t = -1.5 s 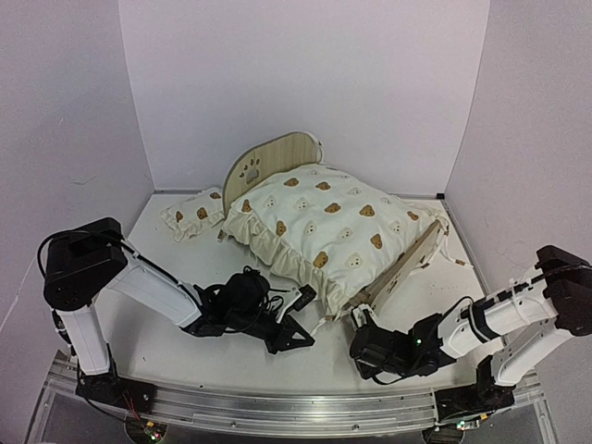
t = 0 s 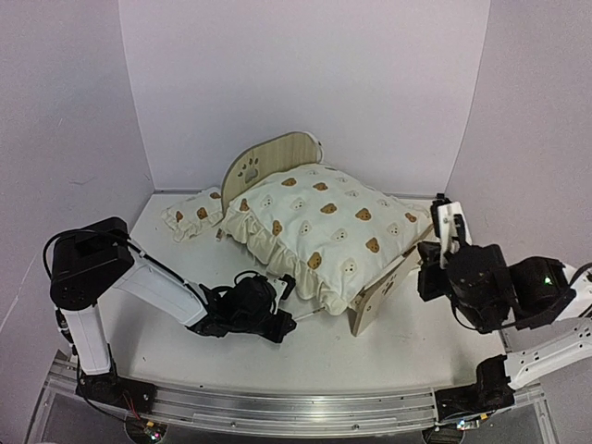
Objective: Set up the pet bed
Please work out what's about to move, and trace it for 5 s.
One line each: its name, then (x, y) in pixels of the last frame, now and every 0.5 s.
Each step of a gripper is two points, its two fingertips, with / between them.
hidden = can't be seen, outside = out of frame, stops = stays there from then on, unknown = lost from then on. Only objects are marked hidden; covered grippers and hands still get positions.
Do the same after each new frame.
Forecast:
wooden pet bed frame: (327, 231) (325, 231) (321, 232) (318, 232) (315, 232) (314, 232) (314, 232) (314, 232) (315, 232) (319, 232) (325, 232)
large ruffled bear-print cushion: (324, 231) (322, 232) (315, 232) (308, 232) (305, 231) (306, 232) (307, 232) (307, 232) (309, 232) (315, 232) (324, 232)
robot's left gripper: (290, 327)/(291, 327) (282, 333)/(282, 333) (278, 329)/(279, 330) (247, 332)/(248, 332) (226, 320)/(230, 320) (206, 315)/(231, 318) (214, 253)/(243, 247) (259, 256)/(285, 246) (268, 257)/(294, 250) (273, 259)/(299, 253) (264, 261)/(290, 254)
robot's right gripper: (422, 245)/(423, 244) (425, 228)/(426, 228) (411, 227)/(412, 226) (399, 240)/(400, 240) (376, 231)/(376, 231) (307, 336)/(308, 332) (370, 204)/(398, 204) (411, 210)/(434, 221) (402, 216)/(418, 225) (373, 260)/(389, 267) (416, 185)/(443, 199)

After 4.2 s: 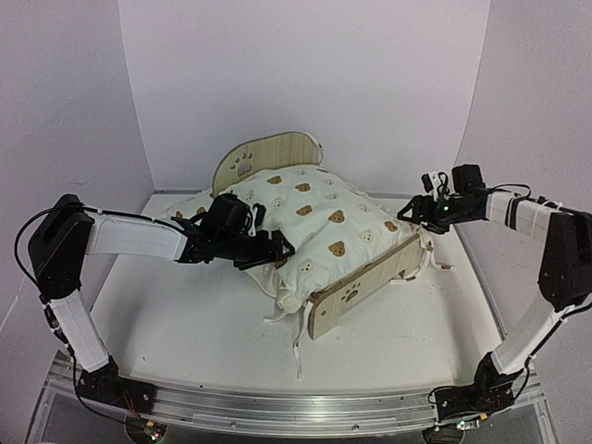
wooden pet bed frame: (315, 232) (321, 232) (326, 232) (326, 233) (306, 226) (301, 224) (301, 224) (307, 224) (313, 234) (330, 249) (343, 253)
large ruffled bear-print cushion: (310, 232) (319, 232) (325, 232) (321, 232) (307, 220) (301, 217) (300, 217) (307, 219) (311, 230) (322, 248) (329, 252)
robot's left gripper: (268, 259)/(294, 252) (281, 261)/(306, 255) (266, 249)/(286, 237) (287, 233)/(305, 220) (291, 228)/(307, 217) (249, 196)/(274, 189) (221, 256)/(246, 246) (245, 286)/(272, 275) (251, 293)/(278, 283) (238, 280)/(265, 271) (250, 238)/(275, 232)
robot's right gripper: (397, 217)/(414, 225) (383, 262)/(406, 272) (405, 194)/(430, 207) (399, 222)/(414, 236) (364, 263)/(382, 273) (371, 220)/(395, 236) (361, 193)/(375, 209) (355, 205)/(359, 217) (377, 229)/(383, 242) (379, 265)/(387, 279) (371, 272)/(380, 287)

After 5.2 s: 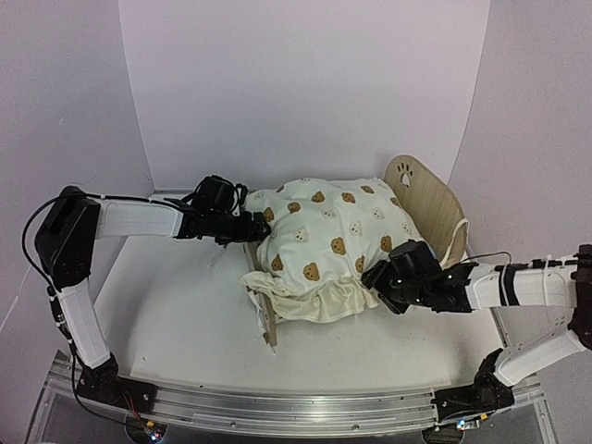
wooden pet bed frame: (346, 253) (326, 268) (326, 268) (333, 265) (333, 254) (312, 244) (307, 243) stops
large ruffled bear-print cushion: (330, 250) (314, 274) (314, 274) (322, 267) (316, 252) (297, 239) (293, 237) stops
robot's left gripper: (243, 235)/(270, 232) (202, 230)/(227, 219) (205, 280)/(229, 260) (223, 272)/(248, 258) (237, 209)/(263, 202) (183, 178)/(214, 172) (296, 262)/(319, 273) (319, 277)/(343, 293) (308, 279)/(333, 293) (302, 274)/(328, 289) (332, 283)/(358, 301)
robot's right gripper: (361, 277)/(379, 294) (348, 302)/(380, 288) (410, 186)/(448, 183) (411, 202)/(427, 201) (439, 230)/(445, 231) (411, 220)/(418, 222) (398, 220)/(428, 216) (364, 326)/(383, 310) (356, 326)/(373, 312) (368, 291)/(368, 291) (375, 249)/(376, 249)

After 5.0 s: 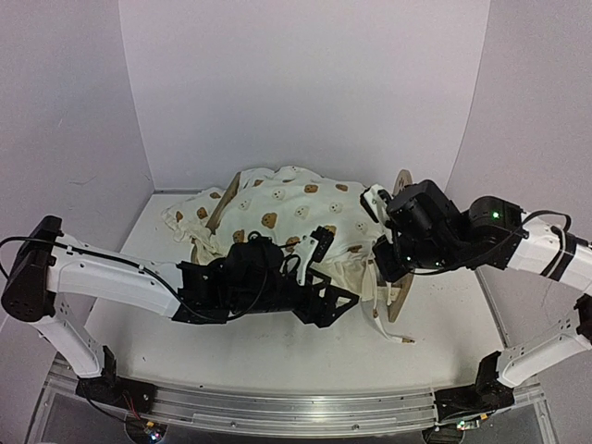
robot's left gripper: (331, 282)/(357, 300) (343, 290)/(366, 305) (343, 290)/(366, 305) (343, 290)/(366, 305) (338, 292)/(361, 306) (335, 293)/(357, 307) (325, 316)/(345, 341) (343, 327)/(350, 337) (354, 309)/(367, 322) (365, 297)/(381, 310) (370, 287)/(385, 298)
robot's right gripper: (376, 251)/(376, 250) (372, 229)/(372, 229) (378, 212)/(378, 211) (386, 219)/(386, 219) (395, 245)/(396, 245) (388, 255)/(410, 240) (406, 240)/(427, 235) (400, 239)/(405, 239) (402, 234)/(407, 234) (403, 232)/(408, 232) (404, 227)/(410, 227)

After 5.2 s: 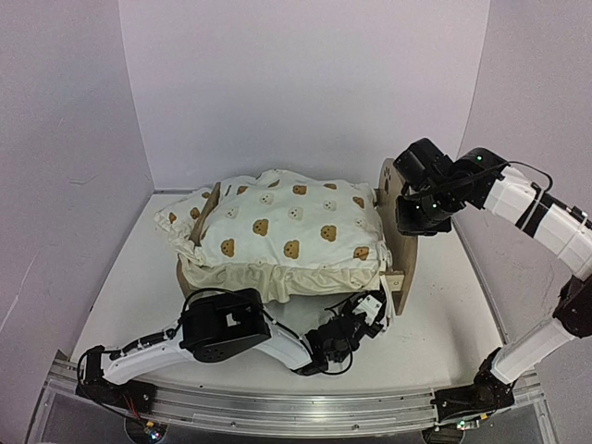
robot's left gripper: (374, 289)/(383, 296) (371, 302)/(371, 303) (372, 350)/(372, 350) (371, 354)/(371, 354) (369, 358)/(370, 359) (362, 360)/(362, 361) (360, 365)/(360, 366) (354, 356)/(354, 356) (352, 353)/(352, 353) stops
robot's right gripper: (404, 227)/(410, 227) (404, 230)/(409, 231) (399, 233)/(405, 233) (389, 230)/(395, 230) (389, 230)/(395, 230) (389, 226)/(395, 226) (398, 243)/(420, 241) (390, 310)/(415, 307) (374, 330)/(389, 328) (377, 311)/(378, 311) (381, 292)/(382, 292)

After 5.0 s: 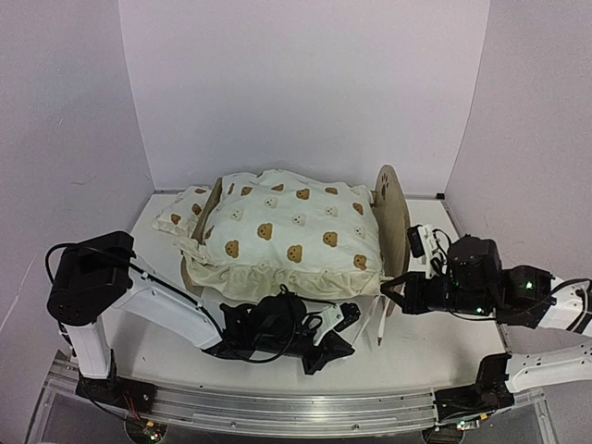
robot's left gripper: (352, 351)/(352, 351) (355, 355)/(355, 355) (356, 354)/(356, 354) (345, 345)/(345, 345) (338, 337)/(338, 337) (337, 338)/(337, 338) (333, 339)/(333, 339) (346, 345)/(346, 346) (358, 360)/(358, 360) (334, 335)/(344, 354) (352, 304)/(352, 304)
robot's right gripper: (382, 288)/(382, 288) (358, 284)/(358, 284) (355, 317)/(376, 310) (374, 348)/(393, 340) (332, 363)/(345, 350) (319, 352)/(330, 344) (346, 330)/(347, 329) (389, 322)/(390, 322) (372, 300)/(373, 300) (370, 298)/(370, 298) (367, 297)/(367, 296)

